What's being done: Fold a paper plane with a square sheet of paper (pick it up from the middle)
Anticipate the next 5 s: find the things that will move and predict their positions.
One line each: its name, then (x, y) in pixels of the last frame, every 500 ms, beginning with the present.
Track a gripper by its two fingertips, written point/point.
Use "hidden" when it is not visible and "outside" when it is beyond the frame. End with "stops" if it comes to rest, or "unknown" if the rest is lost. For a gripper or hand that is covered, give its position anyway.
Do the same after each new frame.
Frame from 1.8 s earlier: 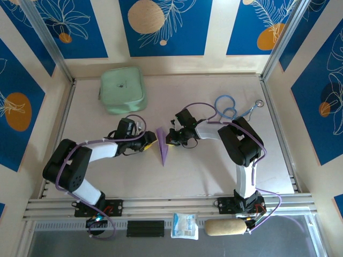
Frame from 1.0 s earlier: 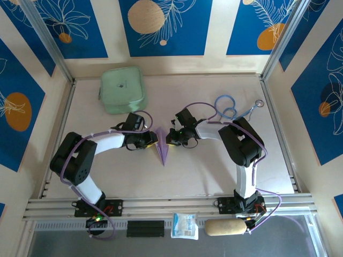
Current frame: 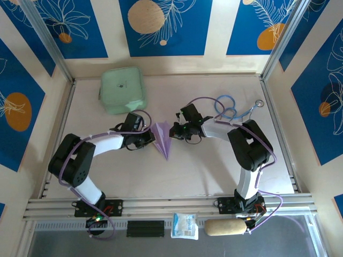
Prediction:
robot's left gripper: (154, 140)/(155, 140) (152, 142)/(152, 142) (148, 141)/(152, 139) (159, 141)/(162, 140) (159, 143)/(163, 142) (159, 148)/(164, 146) (165, 149)/(170, 147) (166, 150)/(171, 148) (165, 149)/(169, 148) (165, 149)/(168, 149) (164, 141)/(164, 141)
robot's right gripper: (171, 136)/(171, 136) (174, 140)/(174, 140) (174, 140)/(174, 140) (173, 140)/(173, 140) (173, 140)/(173, 140) (173, 140)/(173, 140) (173, 140)/(173, 140) (172, 140)/(172, 140) (171, 139)/(172, 139) (171, 139)/(171, 139) (182, 126)/(189, 130)

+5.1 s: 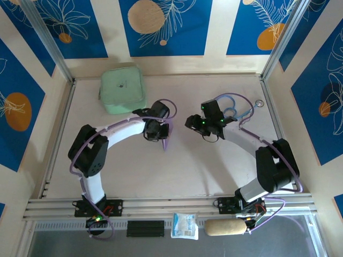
purple paper plane: (166, 131) (163, 134) (163, 134) (163, 134) (167, 127) (171, 115) (171, 112) (171, 112) (169, 113) stops
robot's left gripper: (164, 137)/(164, 137) (159, 139)/(161, 139) (159, 141)/(161, 141) (158, 141)/(163, 142) (160, 136)/(165, 136) (166, 121)/(172, 121) (164, 120)/(171, 120) (164, 119)/(172, 119) (161, 107)/(172, 106) (112, 108)/(132, 103) (84, 134)/(104, 129)
robot's right gripper: (188, 125)/(195, 128) (194, 129)/(201, 132) (194, 129)/(201, 132) (194, 129)/(201, 133) (194, 128)/(201, 132) (196, 127)/(203, 131) (196, 128)/(203, 131) (196, 128)/(204, 132) (199, 122)/(209, 127) (217, 105)/(236, 110) (225, 125)/(244, 128)

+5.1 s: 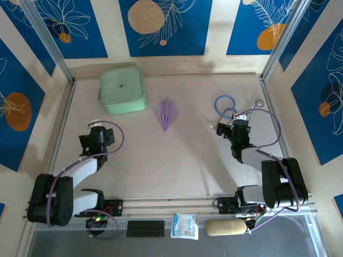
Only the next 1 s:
robot's left gripper: (86, 135)/(105, 131) (100, 125)/(119, 125) (102, 123)/(120, 123)
robot's right gripper: (223, 125)/(242, 127) (218, 120)/(235, 120) (219, 119)/(236, 119)

